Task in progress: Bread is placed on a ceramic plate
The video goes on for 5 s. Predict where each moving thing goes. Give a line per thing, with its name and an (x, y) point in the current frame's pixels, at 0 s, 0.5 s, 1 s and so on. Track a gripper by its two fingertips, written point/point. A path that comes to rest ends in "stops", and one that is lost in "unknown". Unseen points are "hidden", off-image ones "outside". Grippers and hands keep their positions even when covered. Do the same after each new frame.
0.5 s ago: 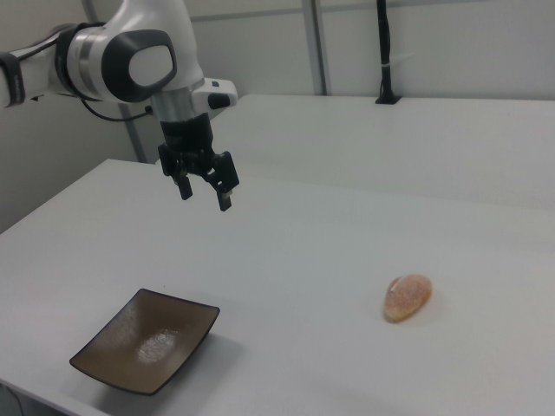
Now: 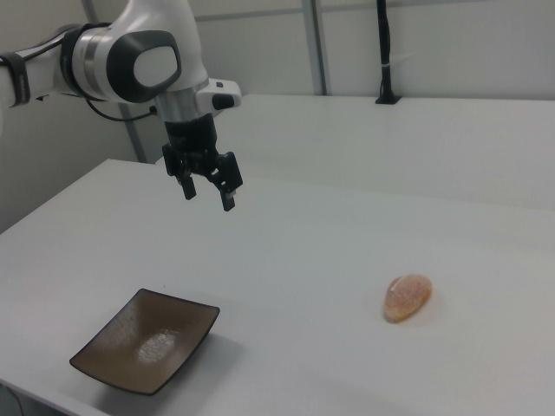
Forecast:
oval bread roll: (408, 297) (408, 297) (408, 297) (408, 298) (409, 299) (409, 298) (406, 278) (383, 261) (294, 252) (207, 245) (183, 281)
gripper: (230, 209)/(194, 199) (233, 207)/(198, 197) (284, 207)/(250, 196) (367, 245)/(332, 233) (416, 279)/(381, 266) (435, 302)/(400, 290) (433, 296)/(414, 290) (406, 257)/(387, 253) (313, 237)/(295, 235) (227, 250)/(207, 249) (175, 282)/(154, 282)

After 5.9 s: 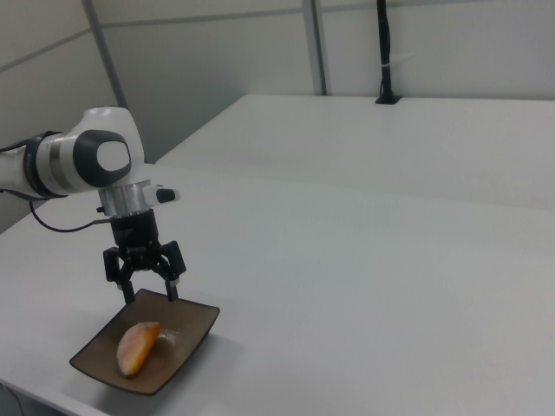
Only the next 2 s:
oval bread roll: (139, 348) (151, 350) (148, 350) stops
gripper: (173, 300)/(134, 302) (185, 270)/(147, 272) (220, 206)/(183, 200) (238, 192)/(206, 181) (236, 195)/(204, 184)

